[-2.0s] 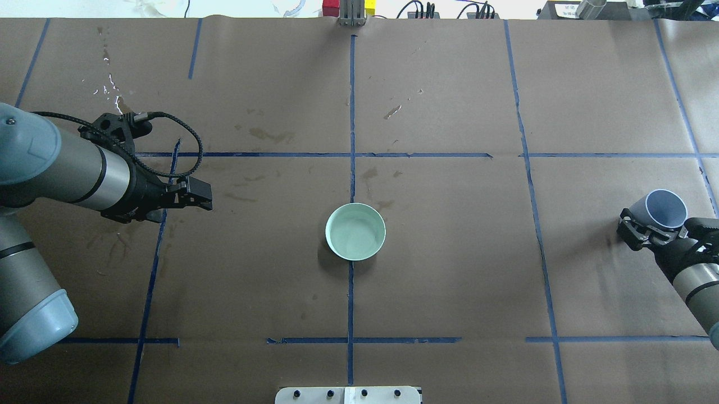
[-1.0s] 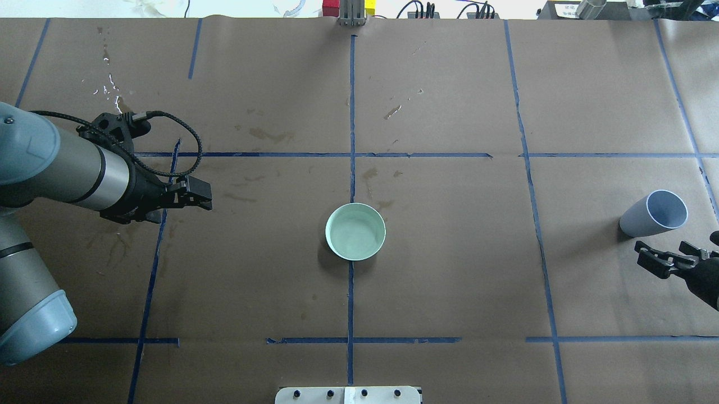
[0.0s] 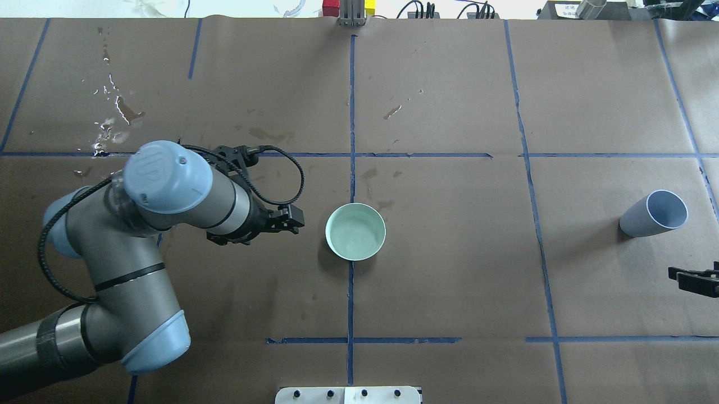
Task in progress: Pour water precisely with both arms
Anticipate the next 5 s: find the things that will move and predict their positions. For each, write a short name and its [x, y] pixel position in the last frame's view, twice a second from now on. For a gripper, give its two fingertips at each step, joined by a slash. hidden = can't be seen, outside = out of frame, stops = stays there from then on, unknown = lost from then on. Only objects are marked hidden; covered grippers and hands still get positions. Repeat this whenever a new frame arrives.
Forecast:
light green bowl: [355, 231] [355, 231] [355, 231] [356, 230] [357, 229] [322, 224] [258, 217] [200, 211] [147, 205] [94, 200] [68, 204]
robot's left gripper: [248, 239]/[293, 229] [288, 238]/[331, 229] [306, 242]/[340, 233] [317, 248]/[336, 244] [330, 242]/[332, 242] [299, 233]/[300, 232] [233, 222]/[234, 222] [169, 214]/[170, 213] [98, 199]/[99, 199] [56, 194]/[58, 194] [40, 207]/[41, 207]
robot's right gripper: [671, 273]/[712, 268] [703, 270]/outside outside outside outside outside outside stops

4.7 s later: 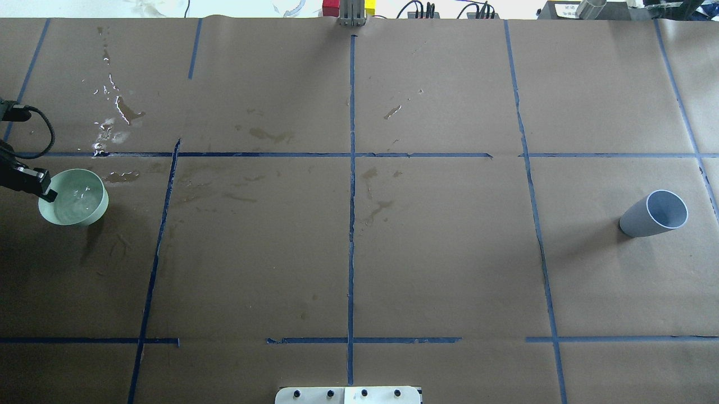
light green bowl: [73, 198] [64, 208] [60, 215] stops
robot's left gripper: [49, 198]/[50, 198] [36, 211]/[37, 211] [34, 215]/[35, 215] [26, 215]/[41, 217] [11, 206]/[40, 209] outside outside outside outside outside outside

